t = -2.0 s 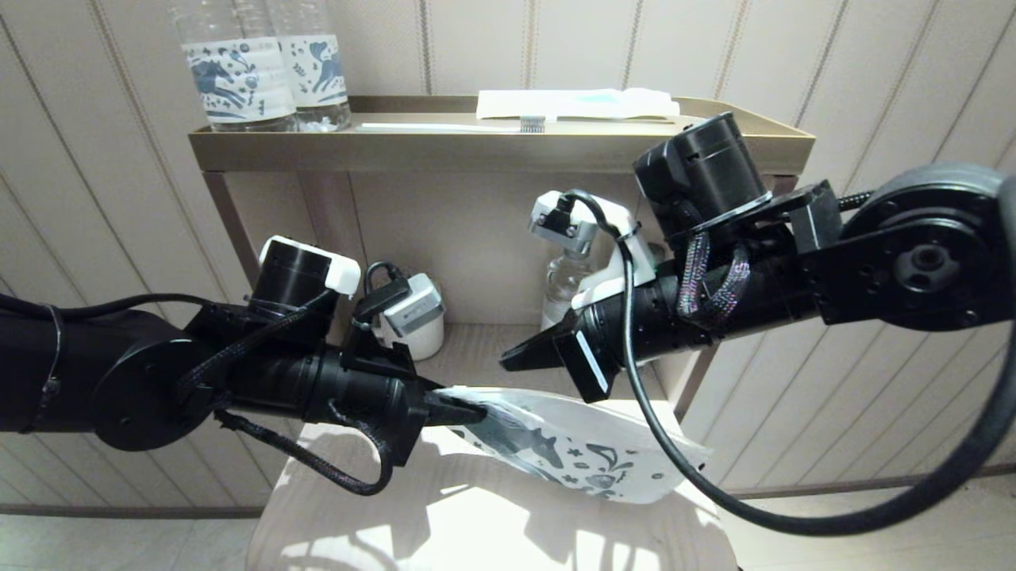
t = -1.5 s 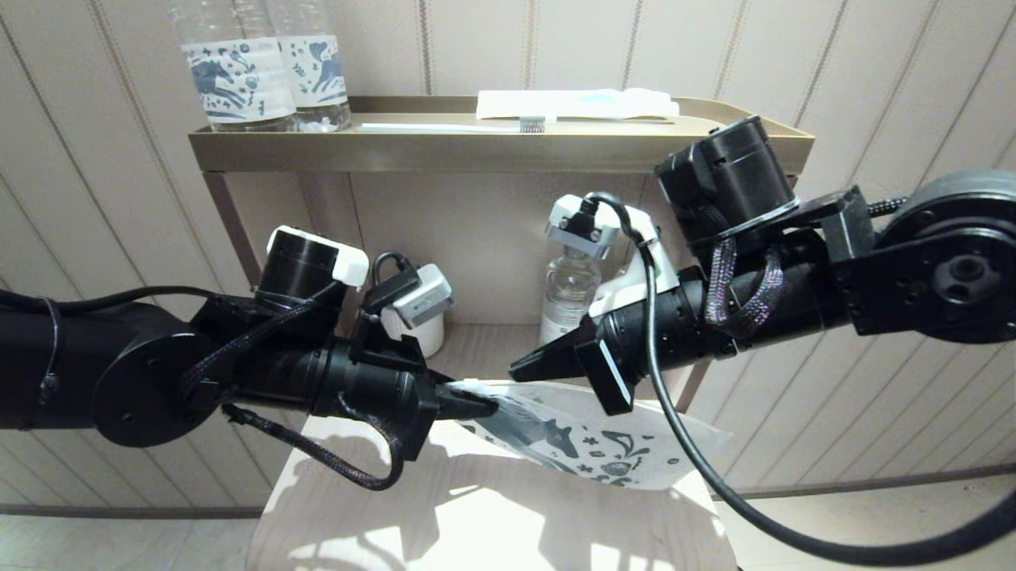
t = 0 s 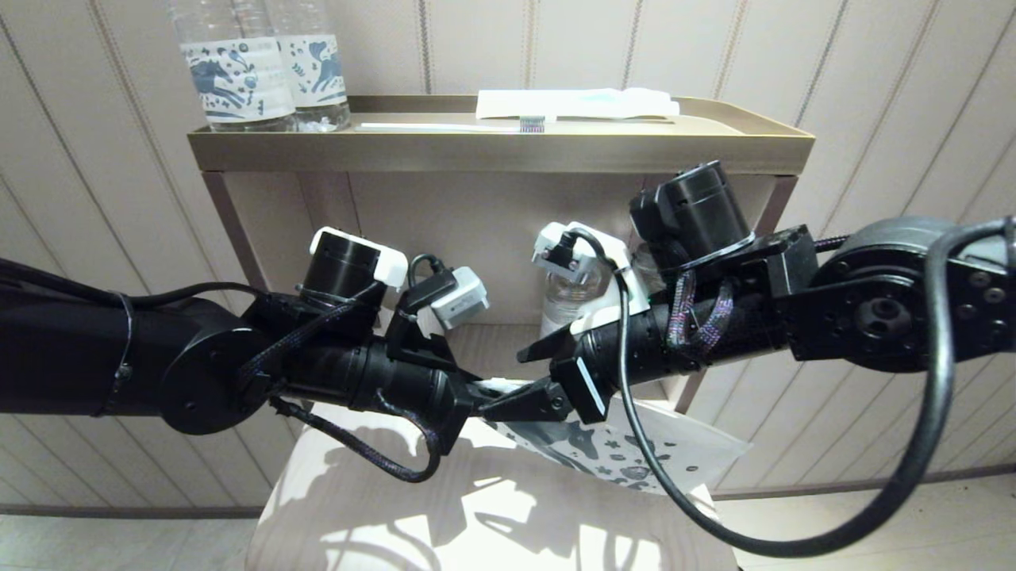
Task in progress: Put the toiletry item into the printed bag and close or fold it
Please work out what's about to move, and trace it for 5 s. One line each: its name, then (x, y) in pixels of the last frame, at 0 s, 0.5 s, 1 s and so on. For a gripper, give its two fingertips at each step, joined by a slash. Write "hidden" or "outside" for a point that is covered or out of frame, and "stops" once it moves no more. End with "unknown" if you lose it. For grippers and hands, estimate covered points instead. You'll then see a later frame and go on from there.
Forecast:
white pouch with blue horse print: (606, 438) (608, 438) (611, 444) (615, 453) (619, 459) (627, 455) (623, 458) (615, 464) (606, 472) (605, 477) (606, 482)
robot's right gripper: (482, 415)/(521, 357) (477, 418)/(519, 357) (490, 403)/(510, 375) (499, 392)/(501, 389) (507, 392)/(509, 389) (526, 387)/(527, 385) (531, 385)/(532, 383) (516, 405)/(532, 376) (494, 417)/(525, 364) (484, 422)/(521, 359) (481, 433)/(517, 358)

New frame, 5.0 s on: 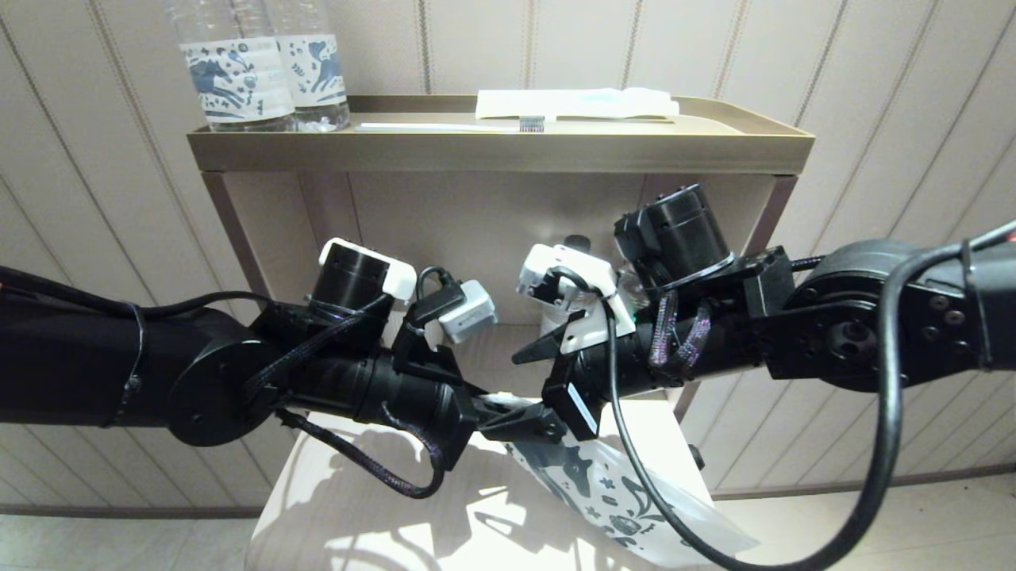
white pouch with blue horse print: (606, 482) (606, 482) (607, 481) (609, 482) (604, 480) (596, 466) (588, 451) (581, 439) (579, 438) stops
robot's left gripper: (530, 424)/(531, 426) (531, 423)/(532, 425) (531, 423)/(532, 425) (531, 424)/(532, 426) (531, 424)/(532, 426) (524, 415)/(525, 417) (519, 404)/(520, 406) (517, 402)/(518, 403) stops
robot's right gripper: (481, 433)/(517, 358) (481, 433)/(518, 355) (488, 420)/(513, 367) (500, 394)/(502, 389) (505, 393)/(507, 389) (523, 402)/(525, 398) (574, 409)/(575, 405) (651, 450)/(653, 445) (697, 467)/(699, 462) (685, 468)/(696, 431) (711, 467)/(734, 405)

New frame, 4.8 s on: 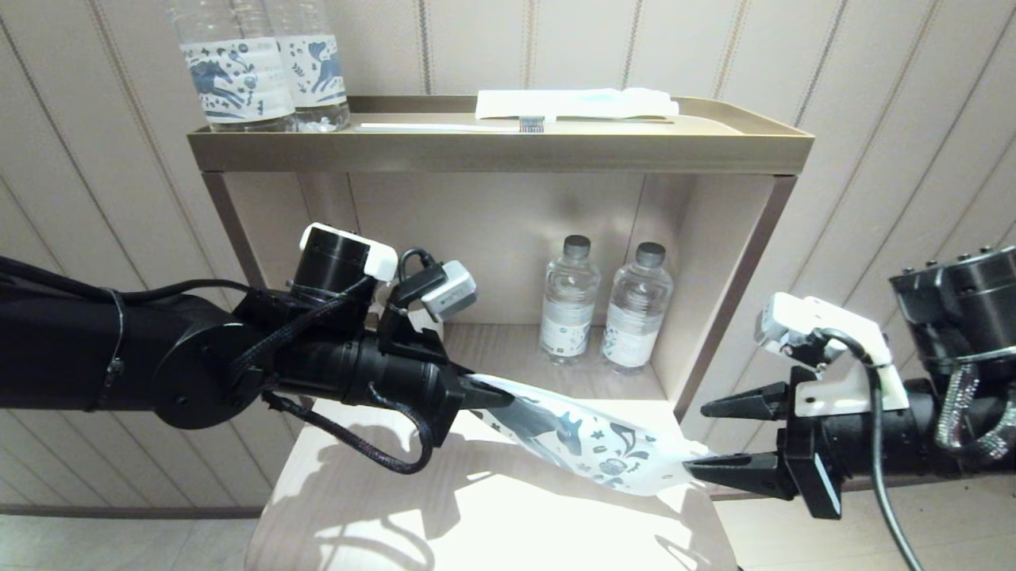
white pouch with blue horse print: (583, 438) (569, 421) (556, 404) (554, 403) (554, 404) (552, 407) stops
robot's left gripper: (517, 401)/(518, 403) (503, 390)/(504, 392) (495, 385)/(496, 386) (494, 386)/(495, 388) (494, 387)/(495, 389) (482, 373)/(506, 404) (453, 341)/(487, 385) (407, 392)/(421, 417) (216, 443)/(217, 446) outside outside
robot's right gripper: (690, 467)/(708, 412) (739, 475)/(766, 405) (754, 496)/(782, 413) (754, 497)/(783, 413) (763, 463)/(767, 448) (763, 458)/(763, 456) (762, 463)/(762, 460) (795, 468)/(796, 465) (943, 540)/(944, 537) outside outside

